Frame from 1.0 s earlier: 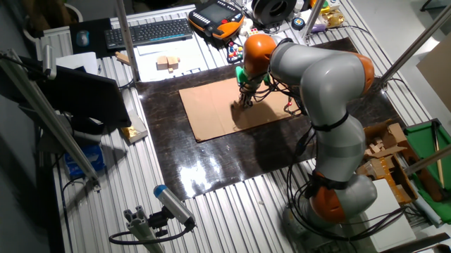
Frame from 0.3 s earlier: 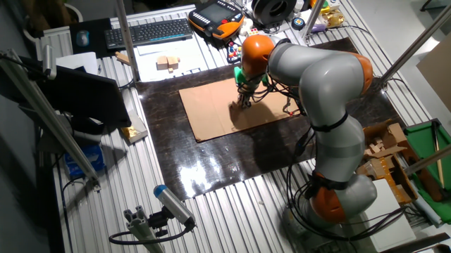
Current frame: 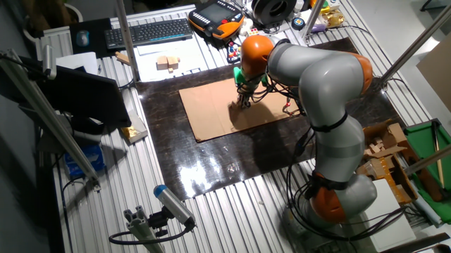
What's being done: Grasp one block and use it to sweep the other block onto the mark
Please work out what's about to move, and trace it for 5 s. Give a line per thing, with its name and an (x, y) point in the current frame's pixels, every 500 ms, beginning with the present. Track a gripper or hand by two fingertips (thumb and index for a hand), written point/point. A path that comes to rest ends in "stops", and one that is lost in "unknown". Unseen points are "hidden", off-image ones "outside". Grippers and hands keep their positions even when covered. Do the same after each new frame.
human hand: outside outside outside outside outside outside outside outside (173, 3)/(170, 8) (174, 9)/(172, 17) (174, 13)/(173, 22)
gripper: (240, 102)/(241, 107) (240, 102)/(241, 107) (239, 102)/(240, 107) (239, 101)/(240, 107) (239, 101)/(240, 107) (242, 95)/(244, 108) (247, 92)/(250, 100) (255, 90)/(256, 92) (256, 90)/(256, 91) stops

